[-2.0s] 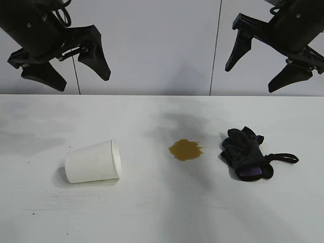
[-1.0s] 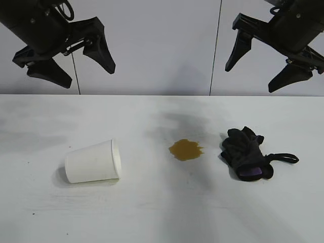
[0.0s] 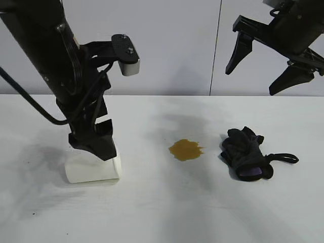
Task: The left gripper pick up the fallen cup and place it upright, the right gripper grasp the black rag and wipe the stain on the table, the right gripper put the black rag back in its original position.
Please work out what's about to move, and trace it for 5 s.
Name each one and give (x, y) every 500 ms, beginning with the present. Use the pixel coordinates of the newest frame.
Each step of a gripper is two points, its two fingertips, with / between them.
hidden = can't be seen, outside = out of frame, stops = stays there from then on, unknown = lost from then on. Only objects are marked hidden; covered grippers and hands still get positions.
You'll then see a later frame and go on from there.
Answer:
white paper cup: (93, 162) (93, 162) (92, 165) (96, 143) (103, 102) (121, 94) (104, 96) (102, 109) (102, 133) (101, 146) (100, 151)
robot's left gripper: (109, 134)/(113, 162) (112, 163)/(117, 192) (113, 175)/(117, 198) (120, 155)/(123, 173) (121, 99)/(134, 109) (145, 85)/(158, 92) (126, 83)/(131, 89) (118, 111)/(122, 121) (123, 121)/(124, 135) (123, 135)/(124, 151) (121, 119)/(126, 131)

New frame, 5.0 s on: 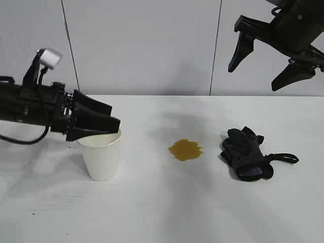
black rag: (248, 154) (248, 154) (248, 154) (248, 154) (248, 154) (248, 154) (248, 155) (240, 150) (196, 133) (198, 140) (216, 146)
robot's left gripper: (120, 116)/(126, 125) (96, 79)/(115, 72) (83, 82)/(107, 75) (83, 84)/(108, 76) (82, 86)/(108, 76) (82, 88)/(108, 76) (81, 88)/(108, 77) (81, 88)/(107, 77) (81, 88)/(107, 77) (79, 89)/(106, 79) (79, 89)/(106, 79)
robot's right gripper: (237, 78)/(264, 89) (237, 78)/(264, 89) (239, 82)/(266, 92) (259, 98)/(289, 102) (257, 114)/(286, 118) (237, 136)/(265, 138) (241, 155)/(260, 156) (238, 155)/(242, 156) (190, 124)/(193, 125) (177, 154)/(180, 155) (220, 146)/(223, 147)

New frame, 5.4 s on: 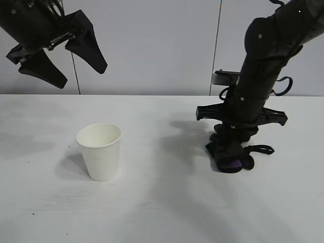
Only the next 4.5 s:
black rag: (231, 150) (210, 155) (232, 145) (249, 142) (227, 145) (228, 143) (272, 139) (277, 136) (277, 147) (277, 153)
robot's right gripper: (226, 150)/(230, 150) (173, 152)/(176, 152) (225, 143)/(229, 143) (256, 143)/(260, 144) (227, 145)/(230, 146) (223, 144)/(226, 145) (269, 138)/(273, 139) (268, 131)/(289, 134) (251, 94)/(279, 103) (250, 84)/(279, 94)

